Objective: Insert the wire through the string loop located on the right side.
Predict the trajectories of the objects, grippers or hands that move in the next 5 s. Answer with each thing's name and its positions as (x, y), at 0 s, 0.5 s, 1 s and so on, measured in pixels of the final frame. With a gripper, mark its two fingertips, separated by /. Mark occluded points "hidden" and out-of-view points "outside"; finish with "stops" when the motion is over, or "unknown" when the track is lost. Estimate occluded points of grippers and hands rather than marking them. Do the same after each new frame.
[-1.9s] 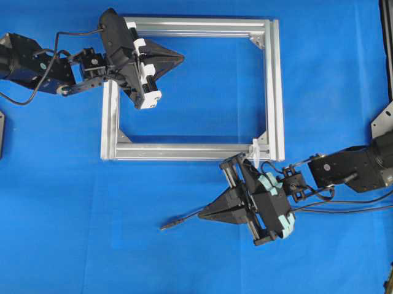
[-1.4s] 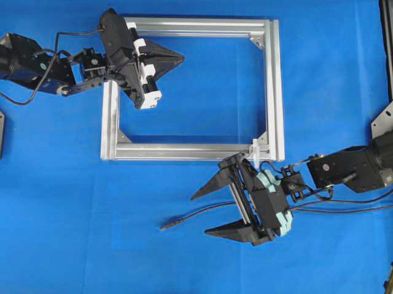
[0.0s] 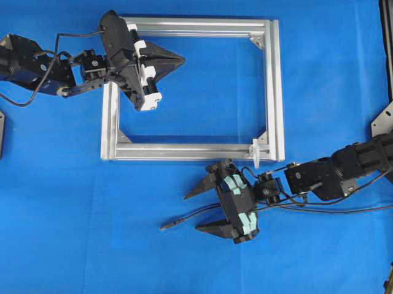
black wire with plug: (276, 208) (275, 206) (275, 205) (274, 203) (274, 203) (274, 203) (277, 201) (283, 197) (312, 180) (330, 170) (332, 156)
robot's right gripper: (195, 230)/(186, 199) (190, 213)/(190, 213) (191, 212)/(190, 211) (192, 210)/(191, 209) (192, 211)/(191, 210) (192, 210)/(191, 209) (192, 211)/(192, 210) (204, 206)/(204, 205) (265, 185)/(264, 184) (310, 172)/(310, 171) (306, 151)/(306, 150)

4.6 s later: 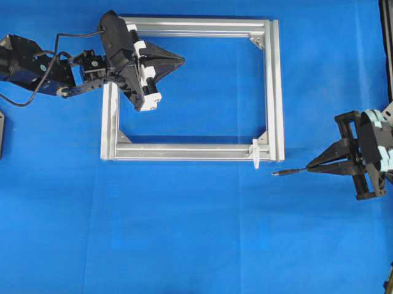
black wire with plug: (333, 168) (332, 151) (332, 151) (332, 151) (332, 151) (331, 151) (325, 153) (314, 155) (309, 156) stops
robot's left gripper: (182, 61)/(183, 63) (182, 61)/(183, 63) (182, 61)/(183, 63) (182, 61)/(183, 63) (182, 61)/(183, 63) (182, 61)/(183, 63) (182, 61)/(183, 63) (182, 61)/(183, 63) (182, 62)/(183, 65) (191, 124)/(191, 127) (190, 169)/(190, 171)
robot's right gripper: (311, 169)/(311, 168) (305, 149)/(305, 149) (305, 149)/(305, 148) (305, 149)/(305, 149) (305, 150)/(305, 149) (305, 149)/(305, 148) (294, 149)/(294, 148) (263, 151)/(263, 150) (259, 151)/(259, 151) stops

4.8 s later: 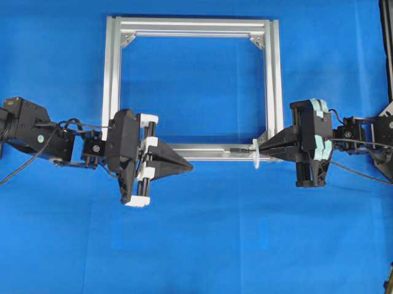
robot's left gripper: (189, 166)/(189, 169) (207, 168)/(207, 170) (246, 155)/(246, 158) (247, 153)/(247, 157) (247, 136)/(248, 175) (244, 140)/(245, 176) (244, 140)/(245, 176) (244, 140)/(245, 176) (243, 147)/(244, 171) (246, 156)/(246, 161) (246, 157)/(246, 162)
robot's right gripper: (259, 151)/(259, 150) (260, 152)/(260, 151) (260, 152)/(260, 151) (260, 152)/(260, 151) (260, 152)/(260, 151) (260, 152)/(260, 151) (260, 152)/(260, 151) (260, 152)/(260, 151) (260, 152)/(260, 151) (260, 154)/(260, 153) (260, 168)/(259, 137)

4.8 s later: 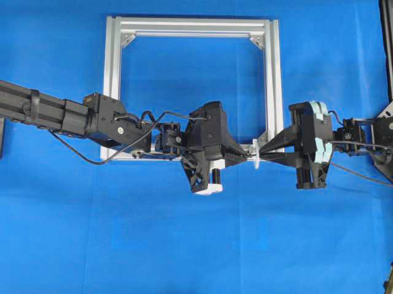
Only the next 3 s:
black wire with plug: (309, 157) (302, 159) (278, 161) (248, 162) (238, 157) (244, 157) (249, 156)
robot's left gripper: (246, 156)/(246, 162) (241, 157)/(241, 163) (183, 147)/(183, 153) (115, 140)/(114, 146) (98, 144)/(98, 149) (99, 131)/(97, 162) (100, 129)/(98, 162)
robot's right gripper: (260, 157)/(260, 148) (260, 173)/(259, 132) stops

